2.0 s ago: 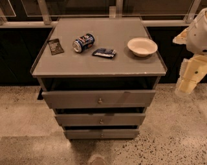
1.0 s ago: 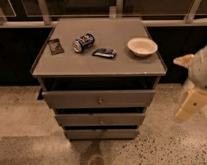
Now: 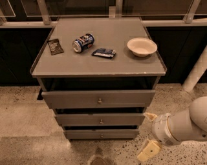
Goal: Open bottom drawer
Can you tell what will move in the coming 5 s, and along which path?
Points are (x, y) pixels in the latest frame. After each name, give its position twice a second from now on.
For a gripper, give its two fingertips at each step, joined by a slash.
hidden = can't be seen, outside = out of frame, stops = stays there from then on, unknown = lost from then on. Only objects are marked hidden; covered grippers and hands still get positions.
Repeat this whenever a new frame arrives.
robot gripper with yellow fingers: (144, 114)/(139, 159) (144, 120)/(137, 161) (135, 124)/(128, 157) (129, 128)/(123, 155) (125, 134)/(121, 148) (122, 139)/(121, 142) (121, 139)/(121, 141) (118, 140)/(118, 142) (117, 136)/(116, 138) stops

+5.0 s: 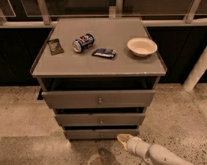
robot gripper with yellow fingers: (118, 136)/(117, 137) (117, 136)/(117, 138) (117, 136)/(117, 137) (117, 134)/(116, 135) (118, 130)/(117, 131) (119, 126)/(117, 127) (119, 126)/(118, 127) stops

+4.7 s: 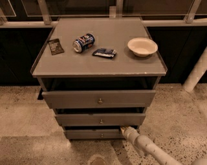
gray bottom drawer with round knob: (102, 126) (102, 126) (102, 126) (101, 129) (101, 131) (101, 134) (101, 140) (101, 140) (101, 141) (101, 142) (101, 144)
robot gripper with yellow fingers: (121, 125)/(120, 127) (120, 126)/(119, 127) (119, 126)/(118, 128) (118, 128)/(117, 129) (118, 130)/(117, 131) (119, 133)/(118, 134) (122, 139)/(121, 140) (121, 138)/(120, 140) (120, 141)/(120, 142) (121, 144)/(120, 145) (122, 146)/(121, 147)

